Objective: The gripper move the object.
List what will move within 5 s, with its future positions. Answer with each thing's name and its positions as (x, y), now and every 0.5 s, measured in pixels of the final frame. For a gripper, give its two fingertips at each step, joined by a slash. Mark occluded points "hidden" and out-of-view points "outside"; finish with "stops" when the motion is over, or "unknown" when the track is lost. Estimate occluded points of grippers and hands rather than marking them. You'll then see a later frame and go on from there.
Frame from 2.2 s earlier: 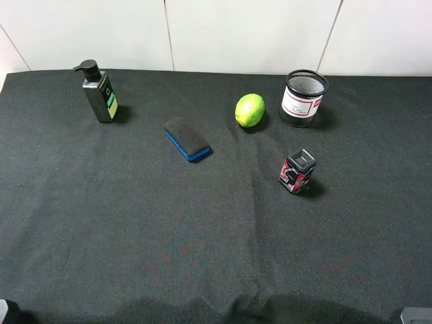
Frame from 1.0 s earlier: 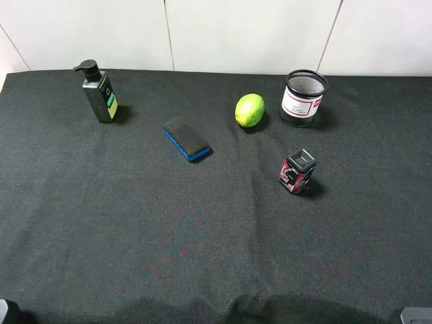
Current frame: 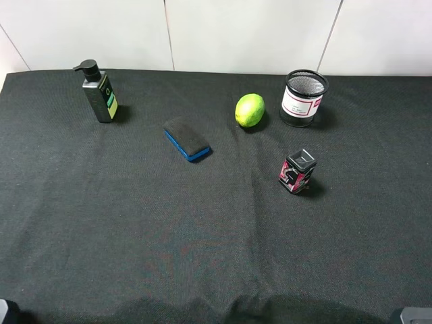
black mesh pen holder with white label: (304, 99) (304, 99) (304, 99) (304, 99) (304, 99) (304, 99) (304, 99) (305, 99) (307, 100) (308, 100) (312, 95)
black robot gripper: outside outside (352, 25)/(407, 31) (332, 44)/(382, 51) (315, 64)/(358, 72) (306, 82)/(348, 89) (301, 100)/(340, 107) (306, 105)/(334, 109) (313, 106)/(328, 109) (319, 107)/(324, 109) (323, 98)/(328, 100)

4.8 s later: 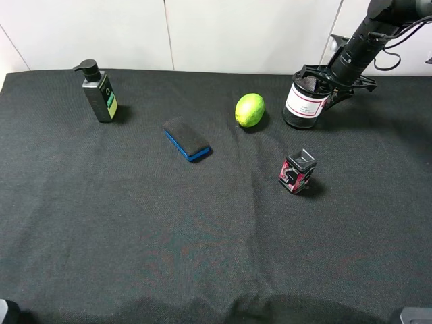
black mesh pen holder with white label: (308, 100) (319, 88) (327, 74) (322, 61) (279, 59) (218, 62) (152, 71) (111, 75) (96, 76) (87, 83) (76, 104)
black robot gripper: (319, 107)/(324, 109) (328, 83)/(333, 86) (336, 69)/(342, 71) (330, 56)/(336, 59) (286, 53)/(293, 55) (228, 55)/(235, 55) (165, 63)/(173, 61) (126, 70)/(134, 67) (107, 77)/(114, 74) (95, 84)/(102, 82) (82, 106)/(88, 104)

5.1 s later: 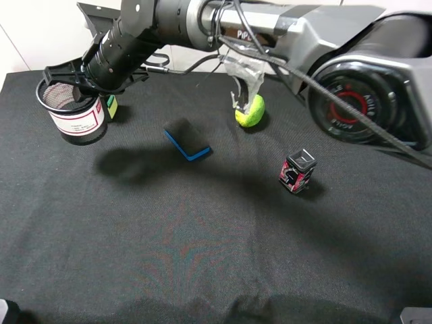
black mesh pen holder with white label: (73, 109) (79, 113) (84, 122) (85, 129) (82, 135) (84, 138) (86, 140) (88, 142) stops
black robot gripper: (79, 112)/(85, 110) (83, 117)/(88, 115) (88, 126)/(94, 124) (90, 131)/(95, 129) (86, 138)/(91, 136) (86, 138)/(97, 134) (84, 132)/(107, 125) (82, 127)/(117, 116) (84, 121)/(129, 107) (90, 114)/(145, 96) (94, 94)/(155, 73)

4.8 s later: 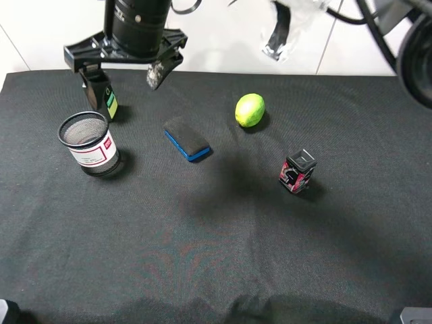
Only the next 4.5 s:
black robot gripper: (95, 109)/(154, 90) (100, 74)/(162, 51) (128, 54)/(191, 27) (181, 91)/(240, 55) (230, 138)/(284, 92) (278, 160)/(329, 109) (327, 182)/(375, 125) (401, 182)/(430, 125) outside outside

